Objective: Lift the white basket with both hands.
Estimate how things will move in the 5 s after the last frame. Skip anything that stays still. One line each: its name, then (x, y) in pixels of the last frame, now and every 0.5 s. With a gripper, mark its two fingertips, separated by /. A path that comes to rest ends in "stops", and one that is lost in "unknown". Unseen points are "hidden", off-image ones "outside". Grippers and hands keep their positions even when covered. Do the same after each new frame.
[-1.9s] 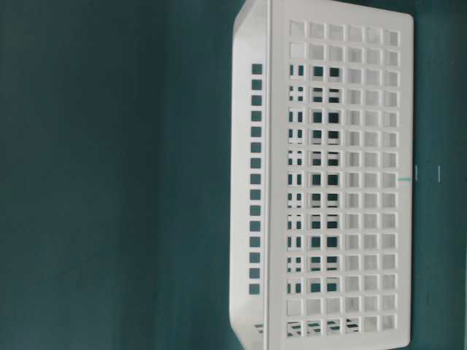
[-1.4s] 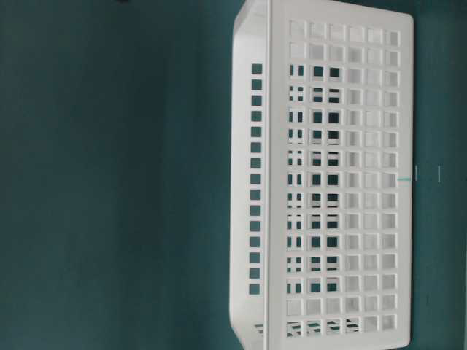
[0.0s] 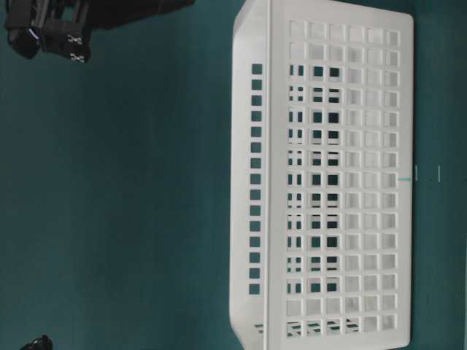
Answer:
white plastic basket: (320, 176) (320, 176) (320, 176) (320, 176) (320, 177) (315, 178) (302, 176) (289, 175) (293, 174) (321, 174) (340, 174)
right black gripper: (194, 1)/(194, 0) (223, 35)/(223, 33) (252, 49)/(252, 48) (304, 56)/(304, 53) (308, 50)/(307, 48) (307, 30)/(304, 28) (297, 27)/(294, 25) (286, 24)/(282, 23) (284, 18)/(281, 17) (303, 5)/(299, 5) (323, 0)/(319, 0)
left black gripper: outside (195, 327)/(195, 330) (242, 319)/(242, 321) (293, 310)/(293, 312) (300, 311)/(299, 308) (299, 326)/(295, 317) (289, 327)/(281, 318) (279, 327)/(269, 319) (279, 331)/(271, 326) (298, 345)/(293, 343) (317, 349)/(313, 349)

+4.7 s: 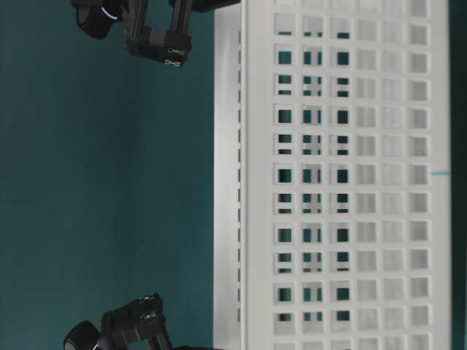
white plastic basket: (332, 174) (346, 175) (354, 176) (360, 178) (365, 179) stops
right black gripper: (310, 0)/(306, 0) (332, 0)/(328, 0) (357, 0)/(353, 0) (369, 0)/(366, 0) (379, 0)/(376, 0) (385, 0)/(382, 0) (391, 13)/(388, 11) (369, 34)/(366, 33) (338, 58)/(336, 56) (246, 22)/(242, 19) (64, 44)/(129, 13)
left black gripper: (306, 349)/(302, 349) (325, 349)/(321, 349) (348, 349)/(345, 349) (361, 349)/(357, 349) (371, 349)/(367, 349) (369, 349)/(365, 349) (350, 338)/(347, 336) (313, 335)/(311, 332) (274, 336)/(270, 332) (118, 345)/(116, 348) outside

